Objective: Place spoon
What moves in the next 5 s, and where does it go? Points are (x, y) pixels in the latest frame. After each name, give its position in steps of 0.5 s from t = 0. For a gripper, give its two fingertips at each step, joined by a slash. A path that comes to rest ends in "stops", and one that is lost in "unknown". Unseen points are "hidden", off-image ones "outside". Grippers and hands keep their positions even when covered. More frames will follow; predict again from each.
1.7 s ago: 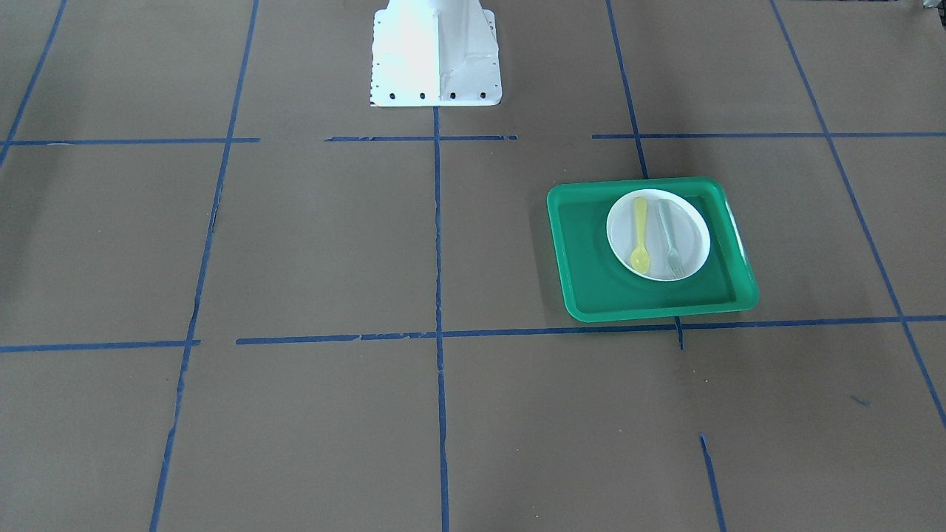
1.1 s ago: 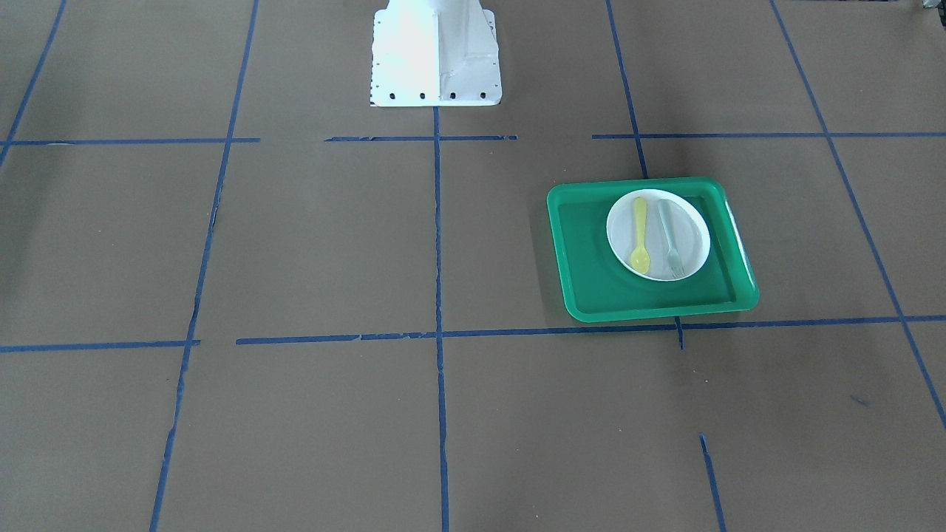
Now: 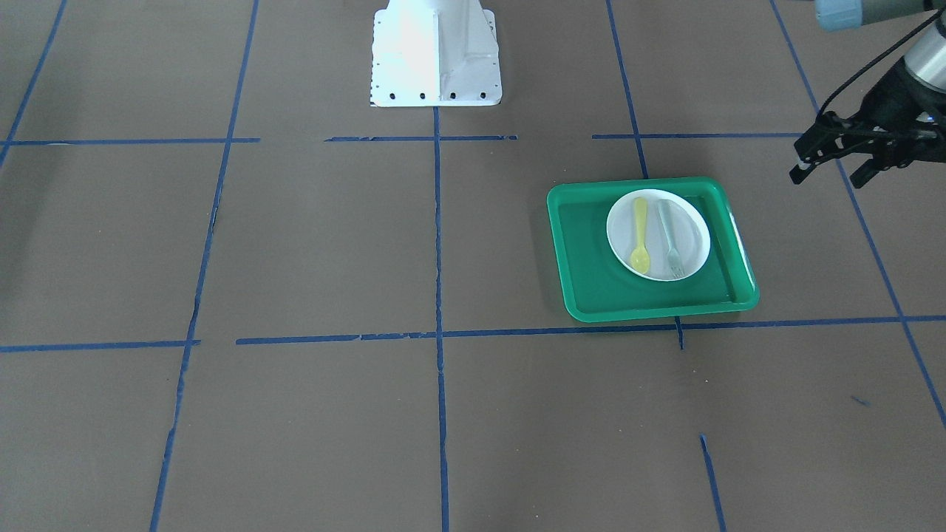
robot's left gripper: (857, 185)/(800, 180) (763, 196)/(708, 195) (701, 225)/(653, 226) (677, 235)/(634, 236) (664, 244)/(625, 243) (659, 246)/(626, 245) (658, 244)/(626, 243) (654, 241)/(623, 240) (650, 241)/(625, 240) (641, 241)/(634, 240) (644, 233)/(636, 233)

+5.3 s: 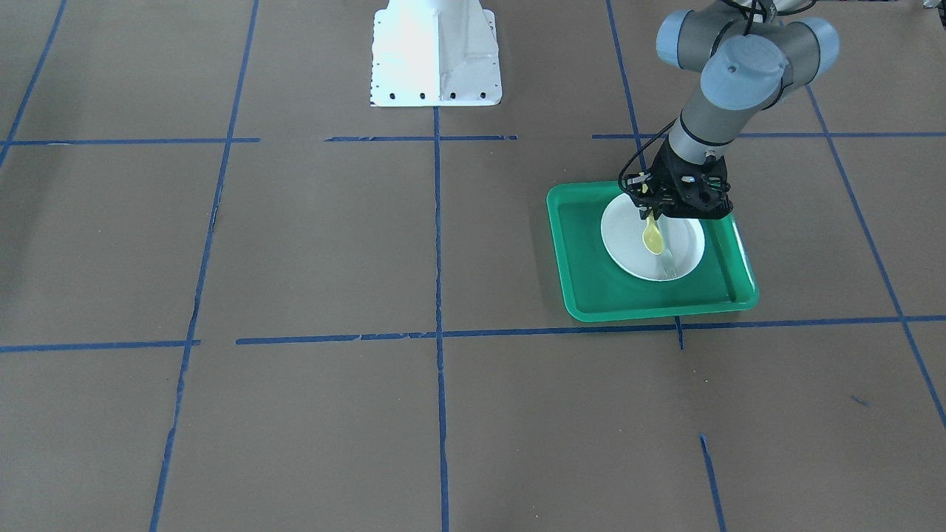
yellow spoon: (650, 217) (624, 222) (603, 231) (592, 248) stops
robot's left gripper: (654, 216)/(645, 216) (643, 217)/(634, 217) (601, 230)/(593, 230) (594, 249)/(586, 249) (587, 247)/(579, 248) (592, 248)/(583, 248) (612, 247)/(579, 247) (628, 240)/(578, 240) (696, 218)/(636, 217) (863, 208)/(785, 200) outside/(918, 207)

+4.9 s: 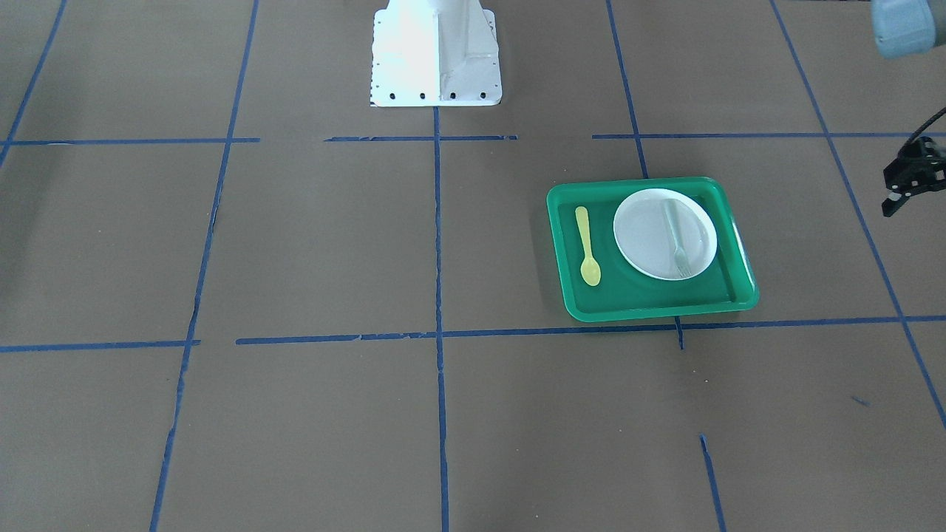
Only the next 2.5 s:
robot's left gripper: outside/(887, 211) outside outside outside stops

